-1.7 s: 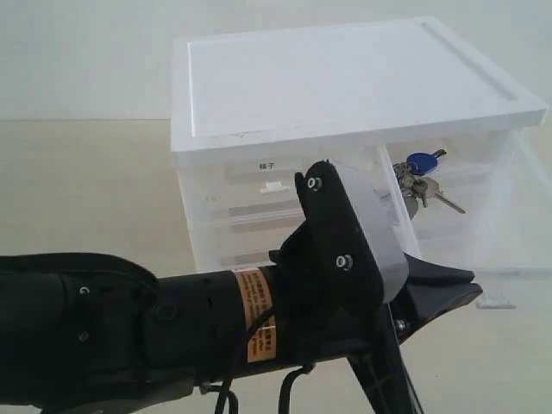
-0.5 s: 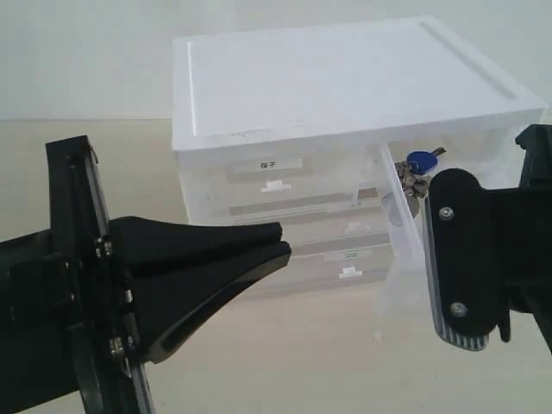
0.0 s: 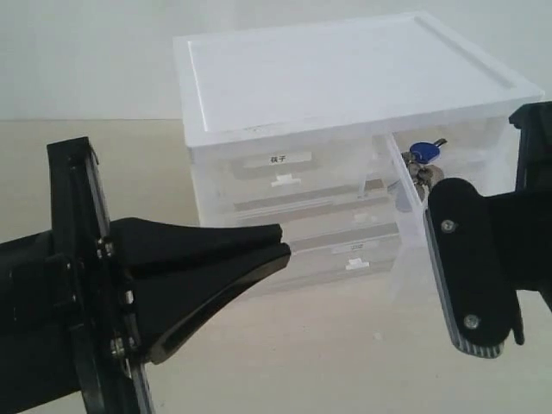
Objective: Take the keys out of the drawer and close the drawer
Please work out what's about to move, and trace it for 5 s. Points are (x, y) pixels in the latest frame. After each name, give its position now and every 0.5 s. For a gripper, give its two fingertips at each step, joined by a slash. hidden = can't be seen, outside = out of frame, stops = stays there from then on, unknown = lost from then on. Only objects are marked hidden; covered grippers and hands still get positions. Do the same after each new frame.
bunch of keys with blue fob: (426, 173) (392, 174) (358, 174) (344, 174) (347, 175) (347, 175) (346, 176) (346, 177) (343, 181) (357, 158) (327, 125)
small clear plastic drawer: (479, 217) (444, 217) (409, 217) (391, 211) (395, 216) stops
white plastic drawer cabinet: (347, 148) (314, 147) (281, 147) (271, 144) stops
robot's left gripper: (278, 235)/(281, 242) (251, 202)/(254, 207) (250, 216)/(252, 222) (249, 217)/(252, 223) (248, 225)/(250, 230) (254, 233)/(257, 240) (251, 239)/(254, 245) (251, 239)/(254, 245) (249, 244)/(252, 250) (249, 246)/(252, 252) (189, 198)/(192, 205)
robot's right gripper: (498, 254)/(497, 250) (468, 256)/(467, 252) (413, 232)/(413, 229) (385, 215)/(382, 170) (371, 165)/(392, 114) (349, 173)/(401, 139) (314, 194)/(356, 180) (318, 192)/(359, 177) (332, 187)/(350, 178) (355, 127)/(375, 118) (345, 76)/(368, 62)

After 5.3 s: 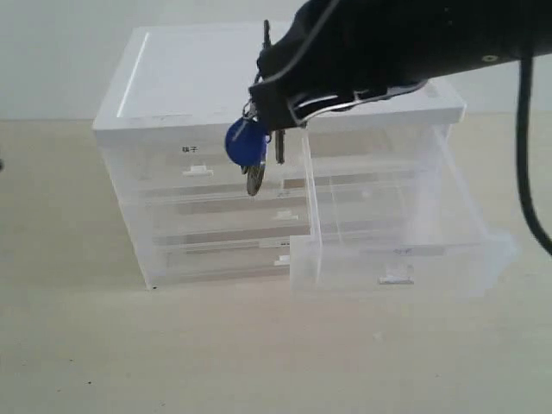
bunch of keys with blue fob: (257, 131) (247, 176) (250, 210) (257, 238) (261, 269) (267, 295) (277, 300) stops
small clear plastic drawer: (395, 216) (395, 216) (395, 216) (395, 216) (395, 216) (395, 216) (395, 216) (395, 214) (393, 203) (403, 176) (404, 168)
white plastic drawer cabinet: (273, 145) (273, 145) (273, 145) (273, 145) (273, 145) (273, 145) (273, 145) (273, 145) (273, 145) (285, 135) (286, 130)
robot's left gripper: outside outside outside outside outside outside (205, 341)/(206, 351) (368, 342)/(370, 348) (350, 236)/(352, 240) (356, 204)/(358, 208) (314, 171)/(316, 174)
robot's right gripper: (262, 75)/(286, 59) (231, 167)/(249, 153) (240, 203)/(256, 187) (254, 186)/(269, 169) (260, 178)/(274, 160) (253, 165)/(277, 136) (392, 19)/(393, 18) (402, 21)/(403, 21) (389, 47)/(389, 46) (388, 47)/(388, 47) (401, 15)/(401, 15)

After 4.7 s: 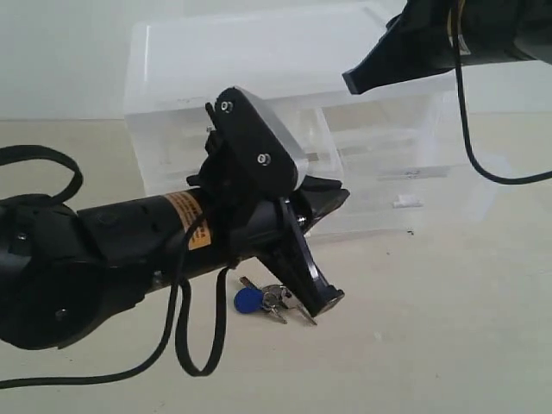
small clear plastic drawer: (404, 166) (405, 170) (405, 172) (403, 167) (395, 158) (375, 155) (338, 164) (330, 166) (333, 167) (334, 168) (333, 160)
white plastic drawer cabinet: (285, 129) (286, 130) (286, 130) (286, 130) (280, 129) (263, 127) (245, 132) stops
robot's left gripper: (339, 191)/(342, 195) (223, 105)/(227, 108) (140, 87)/(143, 90) (140, 89)/(144, 92) (141, 89)/(145, 92) (165, 109)/(169, 112) (170, 108)/(173, 111) (196, 121)/(199, 124) (201, 126)/(204, 129) stops
robot's right gripper: (388, 46)/(388, 46) outside (378, 170)/(388, 126) (407, 208)/(402, 177) (406, 166)/(405, 163) (388, 147)/(387, 143) (352, 138)/(352, 136) (337, 160)/(335, 149) (348, 84)/(349, 72) (363, 211)/(363, 211) (356, 169)/(356, 168)

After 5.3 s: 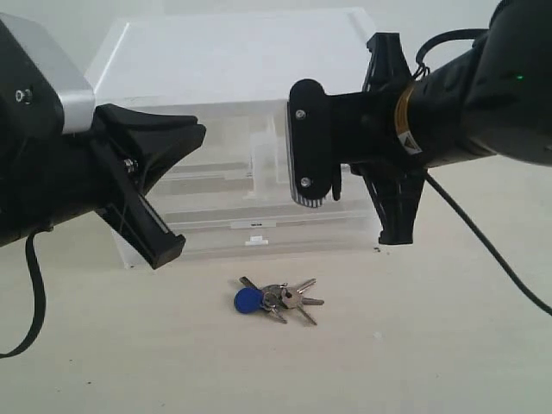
small clear plastic drawer: (332, 150) (326, 132) (323, 129) (326, 127) (326, 126) (328, 125) (328, 125) (326, 125) (323, 128) (315, 136) (322, 139)
robot's left gripper: (199, 128)/(202, 132) (200, 129)/(203, 132) (200, 128)/(203, 132) (200, 129)/(203, 132) (198, 122)/(201, 125) outside outside (63, 91)/(65, 90) (98, 95)/(100, 95) (88, 93)/(90, 92) (86, 103)/(88, 102)
robot's right gripper: (350, 155)/(350, 155) (343, 129)/(343, 129) (335, 138)/(335, 137) (346, 121)/(346, 121) (347, 102)/(347, 102) (534, 20)/(534, 19) (504, 59)/(504, 59) (464, 82)/(464, 82) (405, 92)/(405, 92) (402, 110)/(402, 110) (409, 109)/(409, 109)

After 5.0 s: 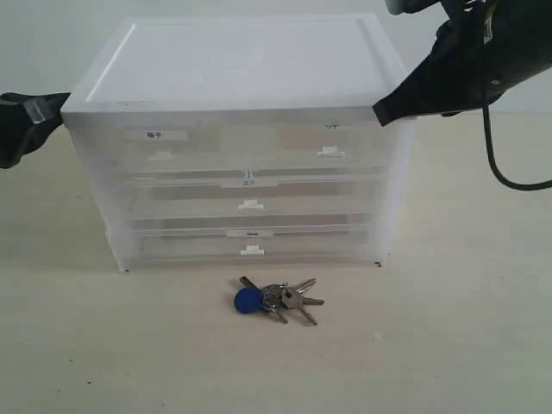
robot's left gripper: (86, 103)/(88, 102) (72, 79)/(74, 79) (1, 27)/(4, 27) outside outside outside outside outside outside outside outside
robot's right gripper: (409, 109)/(409, 109) (423, 88)/(423, 88) outside outside stops

